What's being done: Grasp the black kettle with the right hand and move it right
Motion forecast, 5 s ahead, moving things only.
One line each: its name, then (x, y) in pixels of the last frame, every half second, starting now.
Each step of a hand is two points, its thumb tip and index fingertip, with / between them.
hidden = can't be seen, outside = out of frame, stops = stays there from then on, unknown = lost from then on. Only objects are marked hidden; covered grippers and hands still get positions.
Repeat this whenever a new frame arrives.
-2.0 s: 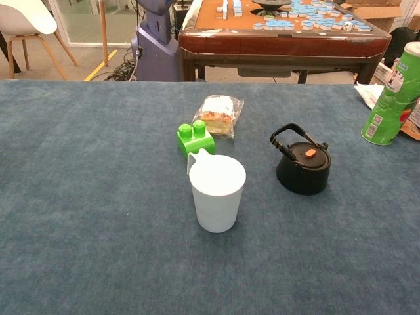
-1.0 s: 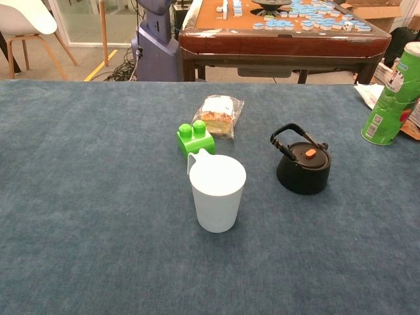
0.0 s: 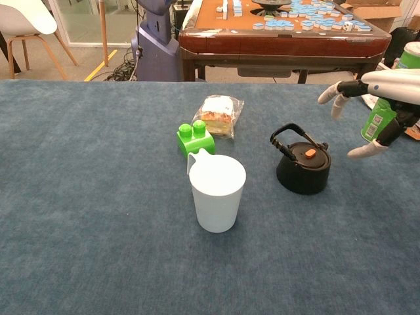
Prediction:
black kettle: (303, 164) (303, 164) (303, 164) (301, 164) (295, 170) (293, 180) (324, 192) (350, 193) (364, 190) (368, 188) (367, 180)
right robot hand: (348, 155)/(320, 102) (326, 159)/(300, 112) (314, 161)/(291, 114) (304, 166)/(283, 119) (288, 175)/(261, 126) (287, 199)/(248, 144) (324, 219)/(273, 158) (358, 226)/(301, 163) (365, 214)/(313, 150) (384, 206)/(336, 139) (395, 199)/(353, 133)

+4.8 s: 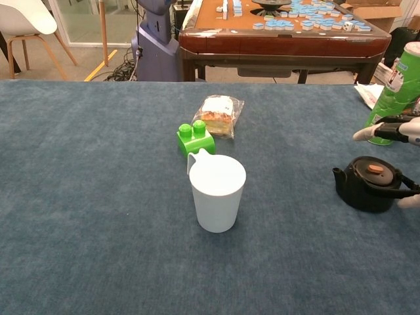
black kettle: (369, 184) (364, 175) (362, 171) (362, 171) (364, 173) (365, 175) (367, 175) (367, 176) (367, 178) (368, 180) (369, 184)
right robot hand: (398, 204)/(354, 137) (391, 192)/(351, 127) (396, 197)/(371, 149) (399, 211)/(385, 175) (417, 220)/(388, 177) (411, 221)/(384, 180) (411, 224)/(385, 184) (414, 230)/(389, 192) (418, 240)/(395, 202) (419, 247)/(402, 213) (401, 224)/(418, 196)

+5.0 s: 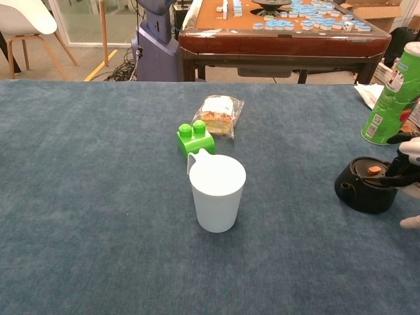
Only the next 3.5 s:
black kettle: (369, 184) (367, 182) (367, 180) (369, 178) (367, 173) (363, 168) stops
right robot hand: (401, 224)/(418, 196) (379, 207)/(414, 174) (363, 181)/(409, 155) (350, 159)/(407, 138) (346, 146)/(404, 131) (343, 135)/(398, 128) (339, 140)/(394, 132) (336, 145)/(390, 135)

